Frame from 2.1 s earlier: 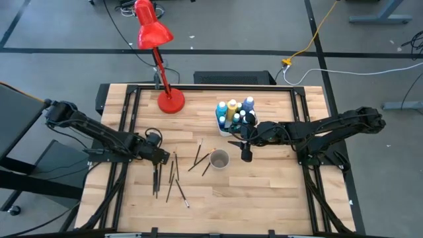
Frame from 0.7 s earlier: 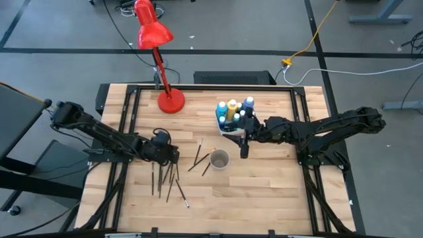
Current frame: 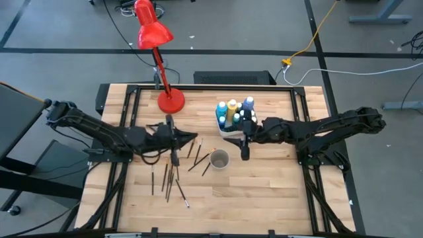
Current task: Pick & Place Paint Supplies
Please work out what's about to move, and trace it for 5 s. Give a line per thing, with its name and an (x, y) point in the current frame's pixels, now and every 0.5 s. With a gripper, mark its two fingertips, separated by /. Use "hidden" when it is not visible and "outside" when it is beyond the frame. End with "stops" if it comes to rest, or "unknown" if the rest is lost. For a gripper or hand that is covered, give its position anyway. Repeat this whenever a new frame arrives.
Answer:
black paintbrush with orange bristles: (192, 147) (212, 145) (219, 152) (225, 159) stops
thin black paintbrush: (153, 178) (153, 178) (153, 178) (153, 178) (153, 178) (153, 178) (153, 178) (152, 178) (151, 178) (171, 167) (204, 152)
robot's left gripper: (197, 134)/(197, 134) (215, 133)/(215, 133) (225, 143)/(225, 144) (224, 144)/(225, 147) (212, 137)/(213, 144) (187, 144)/(190, 150) (164, 155)/(168, 158) (150, 162)/(155, 164) (153, 161)/(153, 161) (175, 150)/(175, 150) (207, 136)/(207, 136)
robot's right gripper: (223, 138)/(224, 129) (229, 144)/(231, 135) stops

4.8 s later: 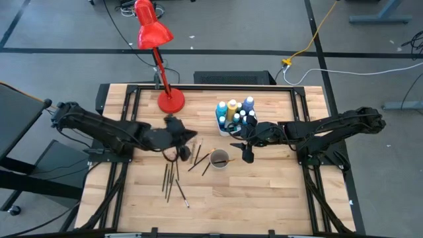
thin black paintbrush: (193, 151) (221, 153) hidden hidden hidden hidden (219, 158) stops
thin black paintbrush: (165, 175) (165, 175) (165, 175) (165, 175) (165, 175) (165, 175) (165, 175) (165, 175) (164, 175) (163, 175) (175, 153)
robot's left gripper: (197, 133)/(197, 133) (224, 142)/(224, 142) (229, 149)/(229, 149) (226, 152)/(227, 153) (227, 153)/(227, 155) (227, 153)/(228, 159) (191, 141)/(195, 147) (166, 147)/(171, 151) (167, 155)/(172, 158) (170, 155)/(170, 155) (180, 138)/(180, 139)

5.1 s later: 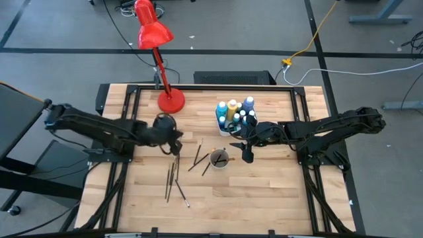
thin black paintbrush: (177, 150) (197, 135) (216, 144) (219, 154) stops
robot's left gripper: (183, 134)/(183, 134) (199, 120)/(199, 120) (220, 134)/(220, 135) (224, 146)/(224, 147) (224, 145)/(224, 148) (209, 135)/(211, 142) (191, 149)/(192, 155) (191, 163)/(191, 168) (186, 163)/(186, 168) (184, 153)/(186, 157) (180, 141)/(185, 146)

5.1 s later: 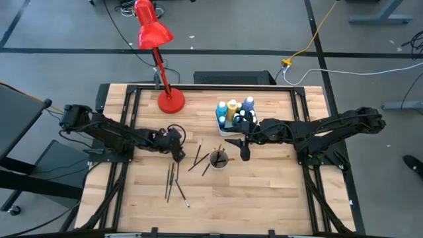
thin black paintbrush: (167, 182) (167, 182) (167, 182) (167, 182) (167, 182) (166, 182) (160, 179) (155, 176) (149, 173) (144, 168) (139, 162)
thin black paintbrush: (172, 170) (172, 170) (172, 170) (172, 170) (172, 170) (172, 170) (170, 169) (167, 168) (165, 168) (164, 166) (163, 165)
thin black paintbrush: (171, 187) (171, 187) (171, 187) (171, 187) (171, 187) (170, 187) (164, 184) (159, 182) (155, 180) stops
robot's left gripper: (179, 142)/(183, 148) (177, 143)/(182, 147) (179, 143)/(183, 147) (178, 143)/(182, 148) (184, 148)/(184, 148) (194, 146)/(194, 146) (188, 149)/(190, 154) (189, 152)/(190, 153) (196, 145)/(196, 145) (211, 132)/(211, 132) (221, 145)/(221, 145)

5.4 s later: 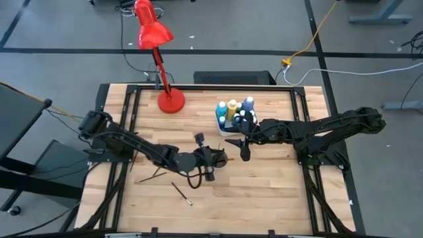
robot's left gripper: (224, 150)/(224, 152) (216, 146)/(217, 149) (178, 135)/(181, 139) (148, 136)/(153, 140) (141, 140)/(147, 144) (139, 143)/(144, 146) (142, 146)/(143, 146) (136, 139)/(137, 139) (145, 145)/(146, 145) (160, 143)/(160, 144) (149, 147)/(152, 150)

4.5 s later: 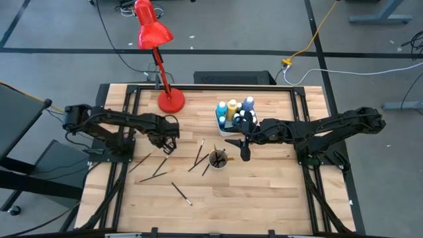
thin black paintbrush: (141, 162) (141, 162) (141, 163) (141, 163) (141, 164) (141, 164) (144, 165) (158, 154) (195, 143) (215, 149) (215, 155)
robot's left gripper: (160, 143)/(160, 144) (149, 147)/(152, 150) (149, 148)/(152, 151) (149, 147)/(152, 151) (156, 154)/(158, 159) (156, 152)/(157, 156) (156, 154)/(157, 155) (171, 146)/(171, 147) (209, 126)/(209, 126) (219, 145)/(219, 145) (214, 146)/(214, 146)

